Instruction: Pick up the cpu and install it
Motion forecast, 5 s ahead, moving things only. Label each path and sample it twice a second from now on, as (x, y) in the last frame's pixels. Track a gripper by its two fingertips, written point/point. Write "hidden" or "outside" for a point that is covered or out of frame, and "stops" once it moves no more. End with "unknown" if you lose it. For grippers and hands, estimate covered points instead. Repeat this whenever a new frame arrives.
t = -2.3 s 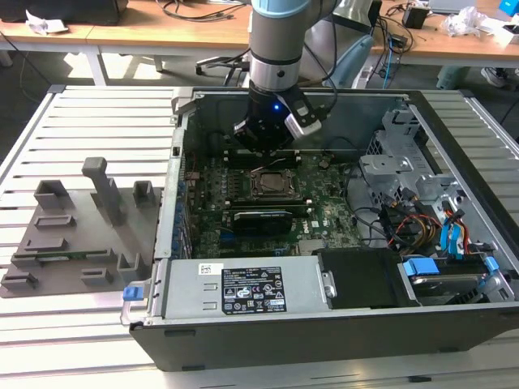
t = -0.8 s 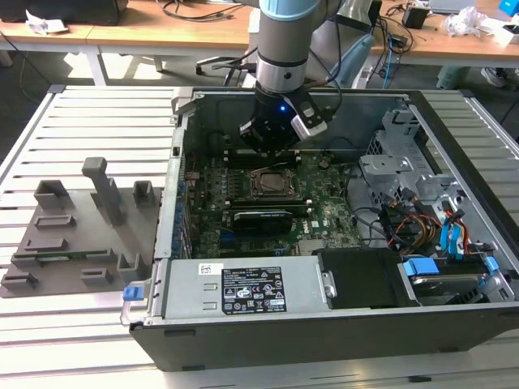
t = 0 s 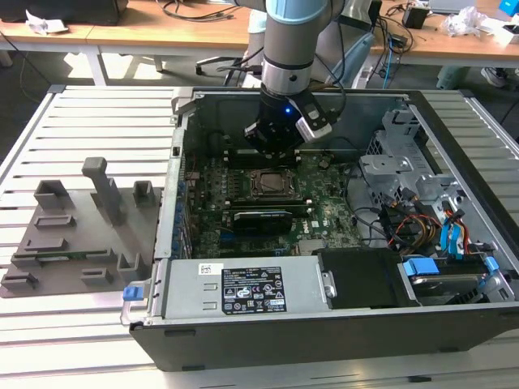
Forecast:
gripper: (273, 166)/(273, 166) (273, 167)/(273, 167) (275, 167)/(275, 167) (276, 168)/(275, 168) (276, 168)/(276, 168) (276, 165)/(276, 165) (277, 164)/(277, 164) (278, 169)/(278, 169) (279, 175)/(279, 175) (280, 173)/(280, 173) (282, 163)/(281, 163)

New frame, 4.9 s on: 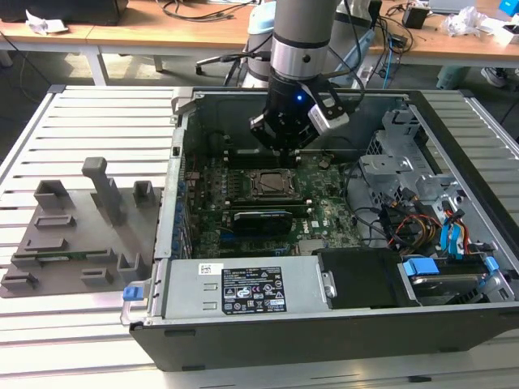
gripper: (282, 164)/(281, 164) (283, 159)/(282, 159) (283, 155)/(283, 155) (283, 153)/(283, 153) (283, 153)/(283, 153) (283, 153)/(283, 153) (284, 155)/(283, 155) (284, 157)/(284, 157) (285, 159)/(284, 159) stops

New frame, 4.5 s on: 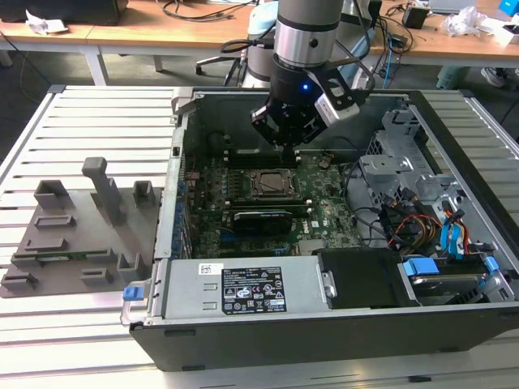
gripper: (285, 161)/(285, 161) (285, 161)/(285, 162) (285, 162)/(285, 162) (284, 166)/(284, 166) (283, 168)/(283, 168) (283, 172)/(282, 172) (282, 176)/(282, 176) (281, 180)/(281, 180) (280, 185)/(280, 185) (278, 187)/(278, 187) (274, 186)/(274, 186)

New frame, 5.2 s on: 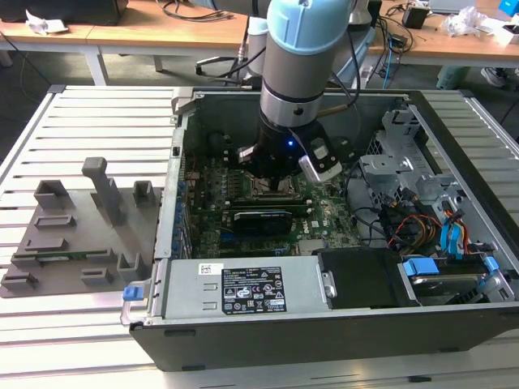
gripper: (273, 186)/(273, 186) (270, 190)/(270, 190) (267, 194)/(267, 194) (260, 197)/(259, 197) (246, 198)/(245, 198) (244, 197)/(244, 197) (244, 195)/(243, 195) (245, 193)/(244, 193) (247, 189)/(247, 189) (253, 190)/(253, 190) (263, 190)/(263, 190)

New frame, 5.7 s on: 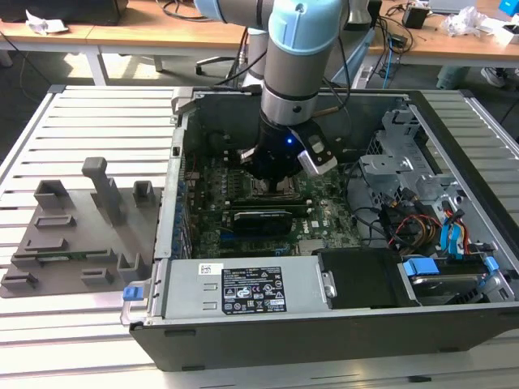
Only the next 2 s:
gripper: (272, 189)/(271, 189) (275, 185)/(275, 185) (276, 180)/(276, 180) (278, 170)/(277, 170) (279, 164)/(279, 164)

